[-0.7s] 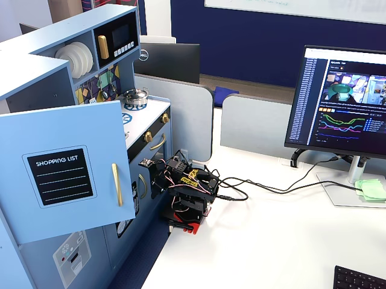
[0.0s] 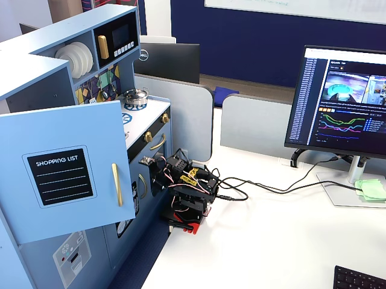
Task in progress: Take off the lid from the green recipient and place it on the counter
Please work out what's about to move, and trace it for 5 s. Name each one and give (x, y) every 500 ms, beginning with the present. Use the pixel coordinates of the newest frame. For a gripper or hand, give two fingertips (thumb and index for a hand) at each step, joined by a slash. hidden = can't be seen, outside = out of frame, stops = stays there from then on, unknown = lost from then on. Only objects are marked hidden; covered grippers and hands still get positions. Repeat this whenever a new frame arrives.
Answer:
green lid: hidden hidden hidden hidden hidden hidden hidden (118, 95) (125, 111) (125, 122) (125, 123)
black robot gripper: (153, 194)/(154, 196) (135, 156)/(135, 164) (116, 117)/(116, 132) (111, 117)/(111, 131) (111, 120)/(111, 130) (112, 123)/(112, 129) (115, 115)/(116, 121) (124, 98)/(125, 103) (131, 112)/(132, 118) (129, 123)/(131, 128) (125, 120)/(127, 124)
human hand: outside outside outside outside outside (378, 219)/(384, 258) outside outside outside (381, 259)/(375, 247) outside

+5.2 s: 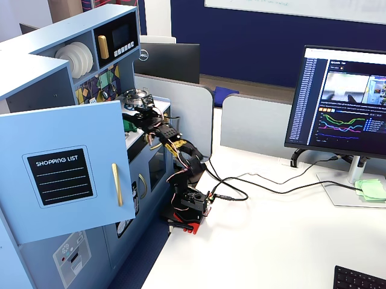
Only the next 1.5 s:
black robot gripper: (122, 114)/(124, 118) (151, 176)/(154, 178) (151, 197)/(153, 199) (151, 197)/(153, 198)

